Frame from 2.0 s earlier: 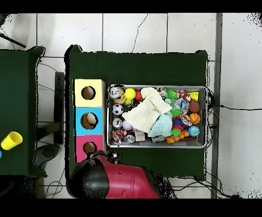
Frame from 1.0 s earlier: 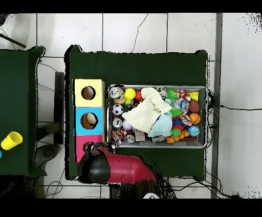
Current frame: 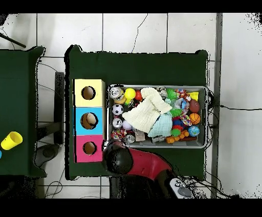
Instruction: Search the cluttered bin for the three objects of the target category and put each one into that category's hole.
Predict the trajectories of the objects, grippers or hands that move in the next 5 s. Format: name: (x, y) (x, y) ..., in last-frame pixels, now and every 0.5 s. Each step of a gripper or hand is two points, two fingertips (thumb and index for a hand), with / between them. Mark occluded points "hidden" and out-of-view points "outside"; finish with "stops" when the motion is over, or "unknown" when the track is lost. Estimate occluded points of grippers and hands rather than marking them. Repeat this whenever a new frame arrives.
gripper: (109, 142)/(117, 142) (111, 146)/(119, 146) (109, 148)/(117, 148) (110, 151)/(118, 151) (109, 158)/(116, 158) (104, 161)/(111, 160) (106, 162)/(114, 161) (107, 162)/(115, 161) (109, 162)/(117, 162) (111, 158)/(118, 158) (111, 152)/(118, 153)

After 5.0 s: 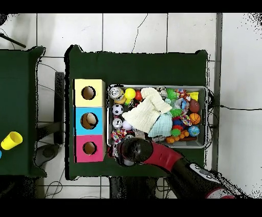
gripper: (111, 152)/(118, 153) (111, 153)/(119, 154) (116, 145)/(124, 144) (119, 131)/(126, 130) (119, 128)/(126, 126) (122, 128)/(129, 126) (120, 131)/(128, 129) (118, 136)/(125, 133) (118, 137)/(118, 137) (115, 137)/(115, 137) (115, 141)/(115, 141)

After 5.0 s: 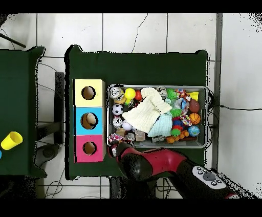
multicoloured patterned cloth: (117, 140) (117, 142) (117, 144) (117, 148) (117, 150) (114, 151) (100, 155) (87, 152) (86, 147) (84, 142) (76, 133)
gripper: (115, 141)/(115, 141) (113, 143)/(113, 143) (115, 147)/(115, 147) (115, 151)/(115, 151) (114, 152)/(114, 152) (110, 153)/(110, 153) (97, 157)/(97, 157) (82, 154)/(82, 154) (83, 147)/(83, 147) (80, 144)/(80, 144) (74, 133)/(74, 133)

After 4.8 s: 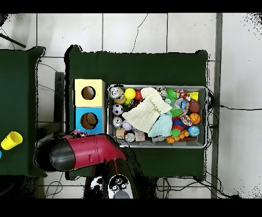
multicoloured patterned cloth: (79, 136) (73, 128) (70, 124) hidden hidden hidden hidden hidden hidden hidden hidden
yellow plastic cup: (12, 140) (12, 140) (12, 140) (12, 140) (12, 140) (12, 140) (12, 140) (12, 140) (12, 140) (11, 148) (10, 157)
human hand: outside outside outside outside outside outside (0, 59)/(0, 68) (0, 61)/(1, 69) (0, 98)/(5, 108) (1, 144)/(7, 154) (2, 156)/(6, 165)
gripper: (76, 138)/(76, 138) (72, 129)/(72, 129) (69, 125)/(69, 125) (69, 124)/(69, 124) (65, 124)/(65, 124) (56, 130)/(56, 130) (52, 127)/(52, 127) (67, 117)/(67, 117) (77, 109)/(77, 109) (77, 104)/(77, 104) (72, 106)/(72, 106)

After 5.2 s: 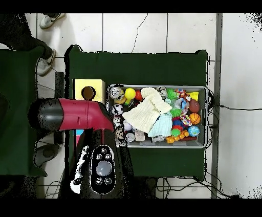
gripper: (66, 109)/(66, 109) (65, 110)/(65, 110) (68, 111)/(68, 111) (72, 106)/(72, 106) (75, 102)/(75, 102) (76, 99)/(76, 99) (87, 92)/(87, 92) (88, 97)/(88, 97) (86, 100)/(86, 100) (84, 100)/(84, 100) (82, 101)/(82, 101)

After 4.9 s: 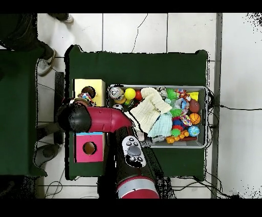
multicoloured patterned cloth: (85, 98) (84, 98) (85, 97) (84, 96) hidden hidden hidden hidden hidden (88, 93) (88, 93)
gripper: (82, 101)/(82, 101) (82, 101)/(82, 101) (82, 99)/(82, 99) (82, 98)/(82, 98) (83, 98)/(83, 98) (90, 93)/(90, 93) (91, 93)/(91, 93) (87, 95)/(87, 95) (87, 96)/(87, 96) (89, 95)/(89, 95) (91, 94)/(91, 94)

